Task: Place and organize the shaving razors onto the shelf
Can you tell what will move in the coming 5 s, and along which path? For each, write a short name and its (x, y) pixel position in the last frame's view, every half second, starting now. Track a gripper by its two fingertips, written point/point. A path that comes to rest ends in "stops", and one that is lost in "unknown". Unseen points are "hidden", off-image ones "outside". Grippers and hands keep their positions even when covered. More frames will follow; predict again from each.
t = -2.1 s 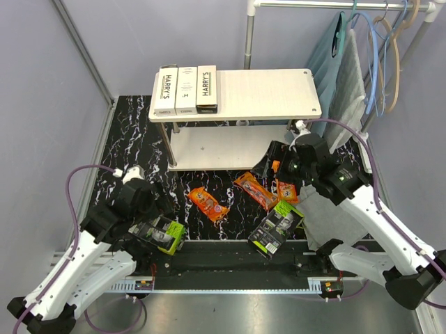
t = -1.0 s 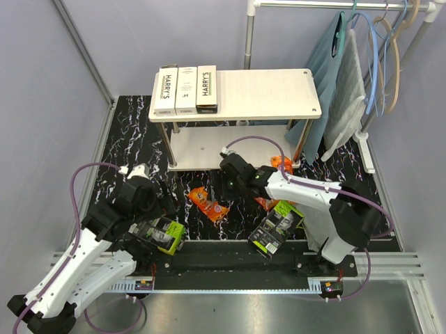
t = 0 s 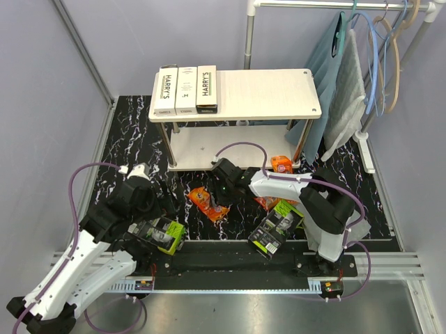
orange razor pack: (208, 204) (207, 203) (206, 201) (205, 204) (201, 212) (200, 197) (205, 182) (209, 152) (215, 117) (228, 98) (235, 88)
robot's right gripper: (211, 206)/(222, 203) (214, 207)/(214, 207) (213, 207)/(213, 207) (214, 206)/(214, 206) (210, 218)/(210, 218) (209, 201)/(209, 201) (215, 187)/(215, 187) (217, 163)/(217, 163) (225, 125)/(225, 125) (239, 103)/(239, 103) (246, 97)/(246, 97)

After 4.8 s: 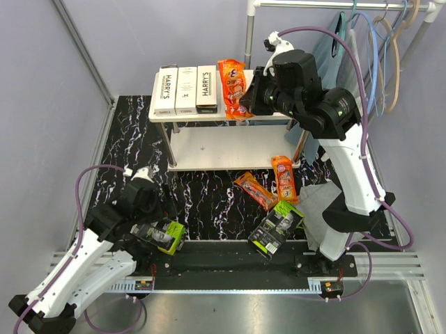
robot's right gripper: (243, 101)/(243, 101) (243, 96)/(243, 96) (239, 97)/(239, 97) (234, 96)/(235, 96) (230, 96)/(237, 97) (228, 93)/(249, 95) (233, 86)/(255, 90) (247, 109)/(268, 112) (256, 153)/(275, 155) (261, 177)/(280, 182) (276, 183)/(293, 189)

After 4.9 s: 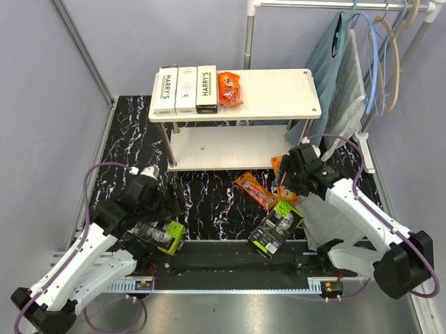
long orange razor pack: (284, 180) (284, 180) (284, 180) (281, 178) (279, 176) (280, 172) (281, 177) (282, 191) (283, 204) (283, 209) (283, 209)
robot's right gripper: (274, 183)/(291, 189) (284, 183)/(299, 190) (283, 185)/(296, 191) (284, 187)/(291, 190) (285, 188)/(286, 188) (284, 185)/(284, 185) (286, 190)/(286, 190) (287, 203)/(287, 203) (286, 220)/(286, 220) (284, 218)/(291, 225) (283, 219)/(289, 225)

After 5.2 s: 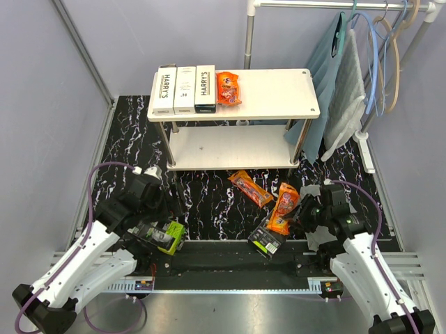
long orange razor pack: (284, 209) (285, 208) (286, 200) (287, 170) (278, 142) (267, 101) (258, 72) (256, 76) (254, 81) (252, 84) (251, 85)
robot's right gripper: (283, 218)/(288, 222) (285, 220)/(285, 220) (287, 212)/(287, 212) (288, 184)/(288, 184) (281, 158)/(281, 158) (276, 125)/(276, 125) (262, 94)/(262, 94) (266, 95)/(266, 95) (258, 97)/(258, 97) (254, 95)/(255, 95) (250, 90)/(260, 95)

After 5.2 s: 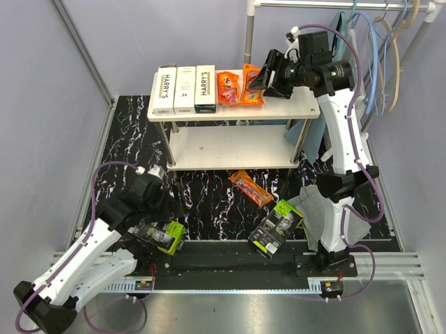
robot's right gripper: (251, 87)/(264, 93) (252, 80)/(268, 87) (249, 79)/(261, 85) (245, 77)/(258, 84) (263, 75)/(281, 84) (263, 126)/(283, 129) (249, 181)/(270, 181) (250, 186)/(270, 186) (247, 188)/(262, 187) (253, 183)/(263, 183) (248, 188)/(258, 188)

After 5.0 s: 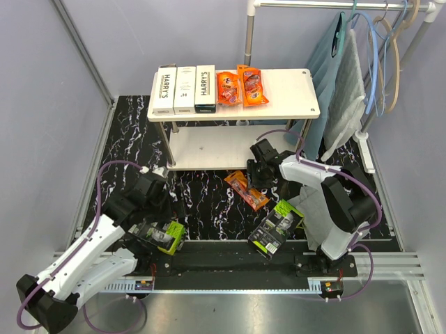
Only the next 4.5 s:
slim orange razor pack: (247, 191) (244, 192) (240, 190) (239, 188) (240, 194) (233, 210) (238, 200) (243, 194) (243, 154) (259, 97)
robot's left gripper: (166, 217)/(190, 212) (166, 217)/(190, 212) (166, 217)/(190, 212) (166, 217)/(190, 212) (166, 217)/(190, 212) (166, 216)/(189, 212) (166, 210)/(188, 206) (164, 200)/(187, 197) (164, 206)/(187, 202) (164, 207)/(186, 204)
robot's right gripper: (248, 188)/(258, 188) (247, 188)/(261, 188) (242, 198)/(255, 197) (243, 194)/(243, 194) (247, 196)/(247, 196) (238, 217)/(238, 217) (245, 208)/(245, 208) (252, 203)/(252, 203) (252, 166)/(252, 166) (265, 110)/(265, 110)

